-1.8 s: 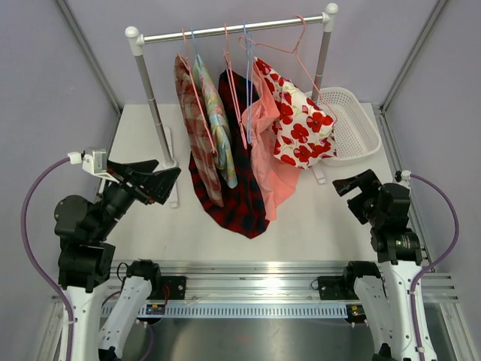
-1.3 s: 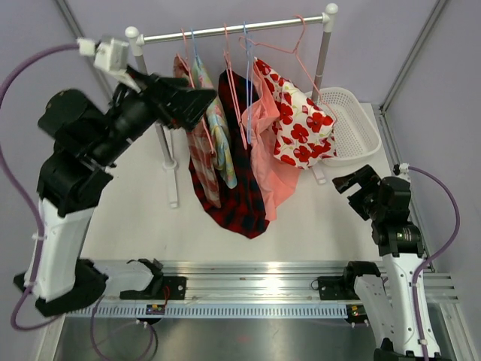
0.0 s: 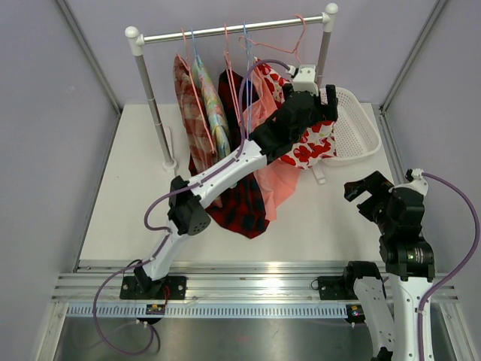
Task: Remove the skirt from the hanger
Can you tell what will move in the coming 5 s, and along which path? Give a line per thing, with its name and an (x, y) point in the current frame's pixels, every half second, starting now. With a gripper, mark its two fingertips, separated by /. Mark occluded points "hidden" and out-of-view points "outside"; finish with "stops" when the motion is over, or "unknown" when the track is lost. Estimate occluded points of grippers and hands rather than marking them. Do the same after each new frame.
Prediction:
white skirt with red flowers: (300, 123) (297, 123) (292, 117) (287, 123) (286, 126) (286, 124) (289, 124) (297, 126) (390, 176) (417, 146) (367, 116)
pink wire hanger: (292, 66) (292, 59) (295, 53) (295, 59) (295, 62) (293, 59) (292, 58) (292, 62) (282, 55) (288, 54) (294, 61)
robot's left gripper: (307, 98)/(335, 99) (313, 100)/(317, 100) (290, 82)/(290, 82) (284, 91)/(284, 91) (285, 95)/(285, 95) (282, 94)/(283, 94) (279, 96)/(279, 96) (277, 98)/(277, 98) (269, 89)/(270, 89) (275, 87)/(275, 87) (258, 105)/(286, 109)
robot's right gripper: (347, 184)/(368, 201) (345, 184)/(366, 200) (328, 142)/(347, 150) (264, 137)/(284, 138) (275, 139)/(296, 140) (281, 139)/(300, 141) (286, 136)/(289, 137) (332, 138)/(332, 138) (450, 121)/(450, 121) (407, 61)/(407, 61) (409, 40)/(409, 40)

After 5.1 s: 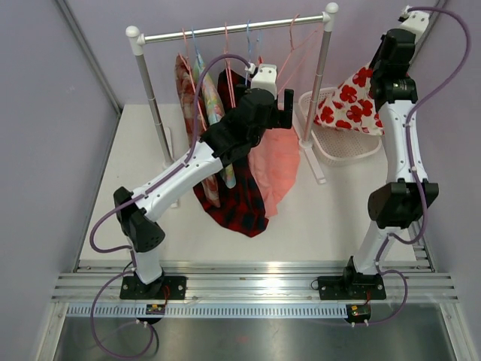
white skirt with red flowers: (353, 108) (345, 130) (348, 128) (348, 128) (348, 128) (348, 128) (348, 128) (353, 126) stops
pink wire hanger: (295, 62) (289, 66) (294, 64) (286, 75) (289, 73) stops
blue wire hanger: (251, 81) (251, 81) (251, 81) (251, 81) (252, 78) (253, 75) (255, 73) (255, 71) stops
robot's left gripper: (257, 105)/(287, 108) (240, 85)/(274, 86) (243, 80)/(277, 82) (231, 76)/(263, 76) (239, 81)/(266, 81) (256, 87)/(256, 87) (257, 81)/(257, 81) (256, 77)/(256, 77) (254, 69)/(254, 69) (258, 72)/(258, 72) (256, 75)/(256, 75)
robot's right gripper: (388, 55)/(388, 55) (353, 93)/(379, 105) (364, 112)/(391, 125) (356, 127)/(383, 140) (356, 128)/(382, 140) (353, 130)/(380, 142) (307, 120)/(327, 109) (266, 140)/(295, 136) (254, 144)/(284, 141) (251, 136)/(260, 135) (256, 141)/(257, 141)

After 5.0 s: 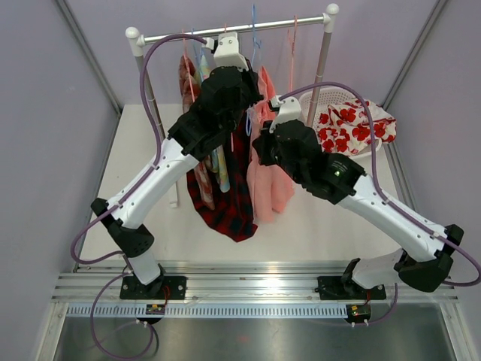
salmon pink skirt: (269, 151) (262, 173) (255, 194) (251, 206) (268, 183) (260, 175) (274, 199) (286, 192) (314, 192) (332, 184) (360, 156)
blue wire hanger: (253, 69) (255, 74) (257, 78) (260, 70) (249, 75) (231, 128) (224, 151) (223, 149) (210, 196) (220, 189) (241, 121)
robot's left gripper: (256, 75)/(256, 75) (261, 69)/(261, 69) (264, 68)/(264, 68) (262, 69)/(262, 69) (256, 68)/(256, 68) (239, 124)/(239, 124) (234, 147)/(234, 147) (237, 135)/(237, 135) (228, 200)/(228, 200) (188, 208)/(188, 208) (260, 118)/(260, 118)
robot's right gripper: (257, 142)/(257, 142) (254, 142)/(255, 142) (245, 154)/(245, 153) (253, 169)/(254, 169) (269, 170)/(269, 170) (277, 127)/(277, 126) (280, 151)/(280, 151) (320, 161)/(320, 161) (341, 145)/(341, 145) (371, 144)/(371, 145) (418, 71)/(418, 71)

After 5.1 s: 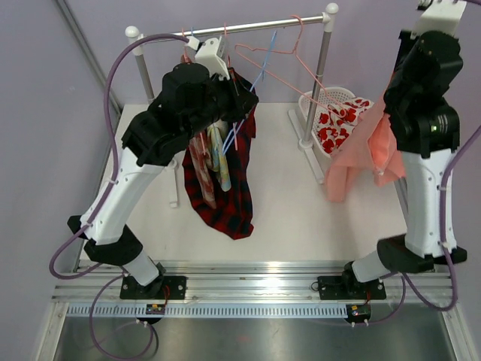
salmon pink skirt: (368, 147) (373, 112) (343, 125) stops
red and black plaid skirt: (225, 163) (225, 163) (225, 163) (225, 163) (225, 163) (225, 163) (225, 163) (225, 163) (226, 162) (229, 158) (234, 156)
pastel floral skirt: (215, 123) (215, 123) (215, 123) (214, 122) (215, 123) (215, 123) (215, 123) (215, 123) (215, 123) (212, 125) (206, 128)
pink wire hanger: (292, 65) (295, 66) (297, 66) (285, 66) (289, 74) (289, 72) (283, 72) (287, 72) stops
blue wire hanger: (248, 96) (255, 65) (256, 59) (260, 65) (268, 77) (259, 77) (265, 77) (264, 77) (269, 77) stops
pink wire hanger: (231, 87) (231, 87) (230, 86) (231, 85) (232, 87) (231, 87) (230, 87) (231, 87) (232, 87) (234, 82) (237, 76)
robot's left gripper: (257, 99)/(257, 99) (259, 59)/(259, 59) (258, 56)/(258, 56) (261, 71)/(261, 71) (257, 79)/(271, 78) (219, 80)/(233, 79) (232, 87)/(243, 86) (225, 86)/(236, 85) (228, 89)/(236, 88) (231, 91)/(231, 91) (240, 81)/(240, 81)
robot's right gripper: (429, 46)/(429, 46) (377, 26)/(378, 27) (319, 126)/(337, 137) (339, 93)/(362, 101) (340, 106)/(364, 114) (341, 110)/(365, 118) (341, 114)/(365, 122) (340, 116)/(364, 124) (340, 117)/(364, 124) (336, 118)/(358, 124) (267, 111)/(291, 100)

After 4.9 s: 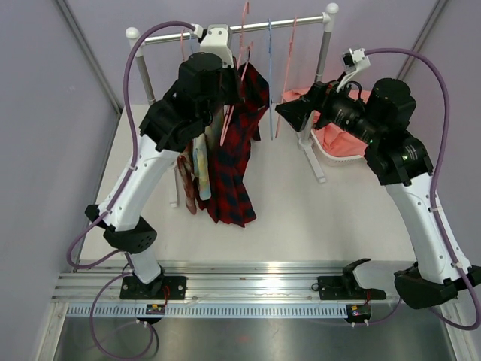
red and black plaid skirt: (233, 152) (237, 165) (236, 161) (237, 168) (244, 187) (242, 184) (238, 180) (247, 178) (275, 185) (316, 190) (354, 182)
pastel floral skirt: (207, 128) (204, 130) (203, 126) (206, 128) (212, 126) (212, 125) (210, 123) (210, 122) (213, 122) (218, 123) (220, 124)
pink wire hanger: (287, 72) (290, 71) (292, 71) (289, 71) (296, 69) (295, 69) (293, 70) (292, 69) (294, 64) stops
blue wire hanger: (271, 77) (269, 77) (272, 75) (271, 72) (278, 69) (275, 69) (272, 69) (269, 64) stops
pink wire hanger: (237, 75) (239, 77) (235, 75) (233, 83) (249, 90) (236, 104) (220, 123) (209, 142) (204, 140) (213, 106) (226, 63)
robot's left gripper: (238, 80)/(238, 80) (239, 81)/(239, 81) (237, 79)/(237, 79) (236, 87)/(236, 87) (250, 84)/(250, 84) (246, 67)/(246, 67) (211, 95)/(211, 95) (207, 153)/(207, 153) (183, 154)/(183, 154) (228, 98)/(228, 98) (231, 62)/(231, 62)
robot's right gripper: (279, 106)/(302, 97) (227, 157)/(254, 145) (224, 155)/(238, 151) (237, 156)/(237, 156) (240, 158)/(241, 158) (255, 172)/(255, 172) (245, 164)/(246, 164) (260, 128)/(260, 128) (291, 166)/(291, 166) (358, 149)/(358, 149) (364, 116)/(364, 116)

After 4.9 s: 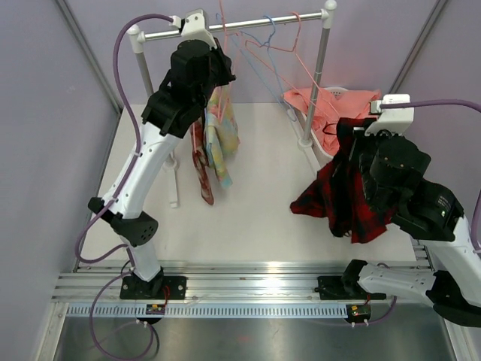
red and black plaid skirt: (349, 188) (373, 156) (394, 125) (378, 120) (360, 119) (343, 119) stops
blue wire hanger: (265, 63) (273, 64) (280, 65) (278, 66) stops
pink wire hanger: (225, 62) (233, 68) (240, 74) stops
robot's left gripper: (229, 61)/(229, 61) (237, 91)/(247, 89) (228, 97)/(248, 94) (216, 100)/(241, 99) (181, 73)/(213, 71) (175, 79)/(204, 76) (187, 85)/(207, 83) (187, 81)/(205, 79) (196, 79)/(213, 78) (200, 86)/(216, 85) (213, 85)/(213, 85)
robot's right gripper: (363, 125)/(363, 125) (398, 54)/(398, 54) (428, 31)/(428, 31) (350, 42)/(374, 50) (343, 102)/(368, 113) (348, 117)/(373, 127) (346, 121)/(371, 131) (345, 122)/(369, 133) stops

